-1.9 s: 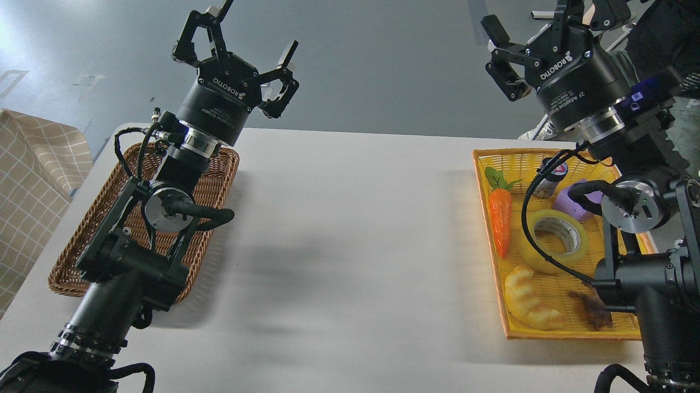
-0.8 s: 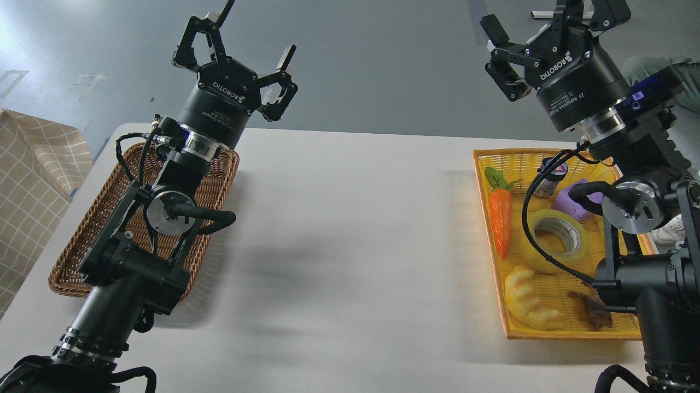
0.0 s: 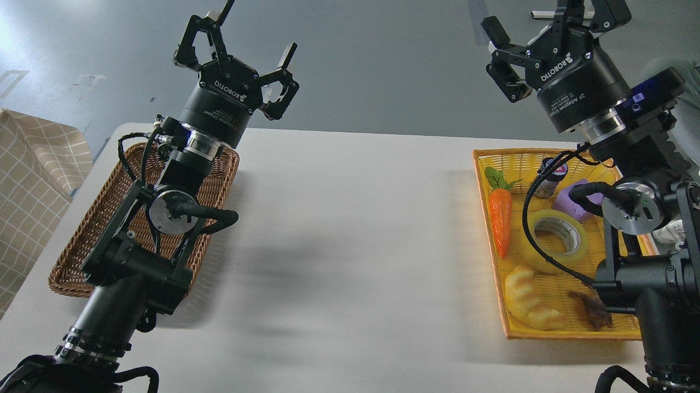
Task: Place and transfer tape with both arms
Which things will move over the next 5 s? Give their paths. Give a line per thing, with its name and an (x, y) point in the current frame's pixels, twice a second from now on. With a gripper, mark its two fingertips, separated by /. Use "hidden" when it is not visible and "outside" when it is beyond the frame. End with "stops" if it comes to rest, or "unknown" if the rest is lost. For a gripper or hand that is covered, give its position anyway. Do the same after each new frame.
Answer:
robot's right gripper: outside/(490, 14) outside/(490, 15) outside/(487, 26) outside/(488, 31) outside/(507, 26) outside/(513, 26) outside/(511, 28) outside/(511, 25) outside/(523, 28) outside/(565, 24) (575, 29)/(567, 73)

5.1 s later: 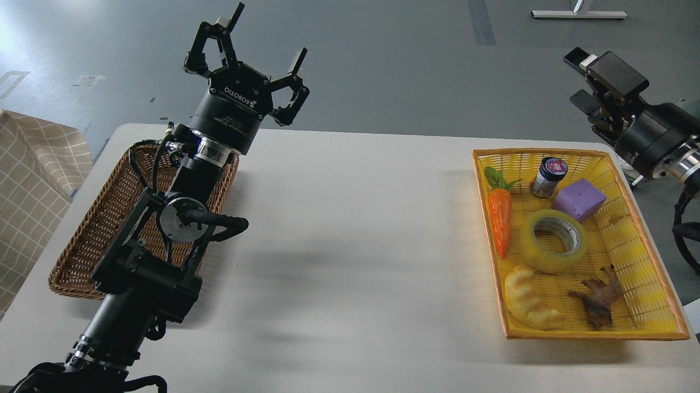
robot's left gripper: (239, 7)/(297, 47) (237, 11)/(295, 50) (240, 13)/(297, 52) (241, 18)/(299, 56) (235, 18)/(293, 56) (234, 18)/(292, 56) stops
robot's right gripper: (571, 54)/(574, 92) (674, 6)/(683, 45) (654, 102)/(686, 124) (599, 179)/(639, 193) (567, 212)/(610, 218) (565, 224)/(609, 229) (558, 227)/(598, 231) (559, 234)/(593, 238) (564, 235)/(588, 239) (568, 239)/(580, 241) (566, 237)/(568, 237)

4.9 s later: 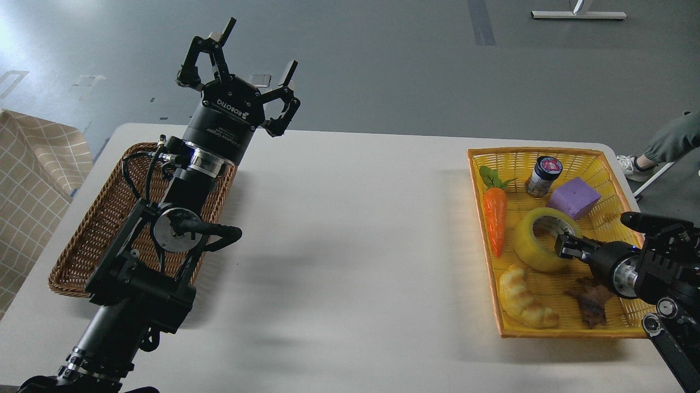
yellow tape roll: (548, 239) (562, 216) (551, 151) (467, 91) (374, 122) (355, 187) (353, 213) (352, 223) (354, 228) (356, 234) (358, 235)
robot's left gripper: (231, 21)/(288, 59) (228, 24)/(285, 61) (230, 31)/(286, 67) (226, 28)/(283, 65) (220, 25)/(278, 62) (209, 22)/(268, 58) (204, 30)/(263, 65) stops
robot's right gripper: (565, 238)/(567, 238) (580, 219)/(582, 220) (571, 153)/(573, 153) (485, 80)/(487, 80) (381, 114)/(384, 114) (362, 183)/(365, 182) (366, 203)/(370, 202) (364, 214)/(369, 212) (364, 219)/(375, 215) (361, 222)/(380, 215) (359, 209)/(397, 199)

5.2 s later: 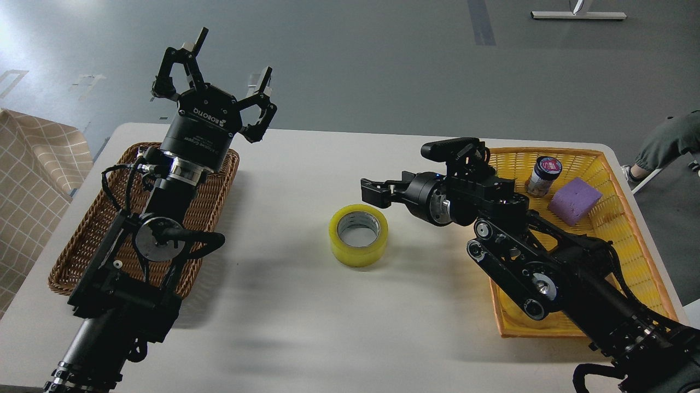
robot's left gripper: (204, 31)/(263, 66) (199, 24)/(259, 60) (192, 25)/(252, 59) (189, 23)/(247, 59) (195, 14)/(251, 53) outside/(237, 38) (312, 74)/(291, 94) (337, 156)/(301, 161) (355, 190)/(315, 182) (378, 193)/(338, 181) (359, 199)/(320, 186)
robot's right gripper: (361, 189)/(400, 181) (389, 59)/(429, 71) outside/(489, 34) outside/(586, 21) outside/(495, 25) outside/(488, 18) outside/(488, 13) outside outside/(471, 7) outside/(472, 12) outside/(471, 22)

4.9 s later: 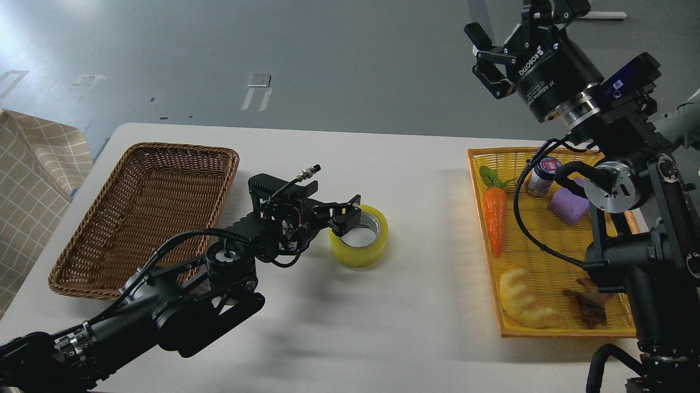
yellow tape roll: (359, 235) (359, 235) (359, 235) (359, 235) (359, 235) (359, 235) (359, 235) (359, 240) (350, 224) (310, 180) (223, 147)
robot's left gripper: (358, 198)/(319, 186) (362, 211)/(323, 196) (372, 220)/(334, 205) (364, 221)/(327, 206) (365, 223)/(327, 208) (359, 224)/(324, 210) (352, 227)/(331, 218) (345, 230)/(345, 230) (348, 205)/(348, 205) (287, 161)/(287, 161) (204, 129)/(204, 129)
robot's right gripper: outside/(471, 20) outside/(471, 24) outside/(472, 30) outside/(472, 36) outside/(473, 42) outside/(474, 42) outside/(474, 50) (509, 7)/(475, 61) (509, 12)/(475, 65) (509, 14)/(475, 67) (508, 21)/(474, 73)

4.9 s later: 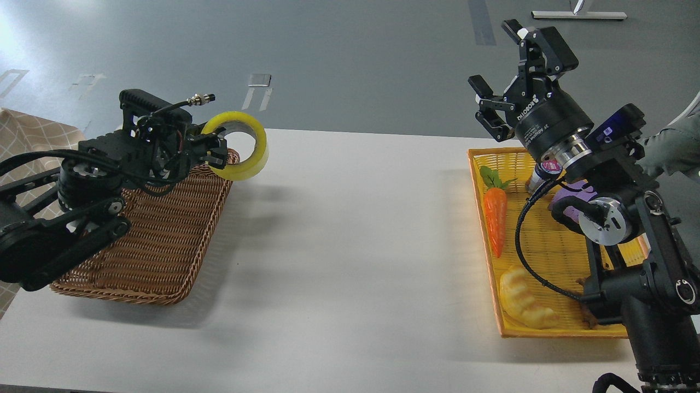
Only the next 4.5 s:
yellow tape roll: (234, 145) (170, 157) (155, 190) (149, 208) (145, 212) (156, 221) stops
robot's left gripper: (215, 130)/(215, 130) (148, 142)/(148, 142) (133, 176)/(133, 176) (130, 195)/(130, 195) (125, 199)/(125, 199) (156, 214)/(115, 202) (146, 197)/(101, 188) (211, 102)/(196, 129) (242, 45)/(267, 89) (243, 30)/(282, 76)
robot's right gripper: (508, 21)/(475, 73) (506, 28)/(473, 79) (506, 29)/(473, 79) (505, 32)/(473, 82) (505, 35)/(473, 85) (505, 39)/(473, 89) (506, 44)/(474, 93) (508, 29)/(475, 80) (505, 21)/(471, 73) (514, 5)/(475, 58)

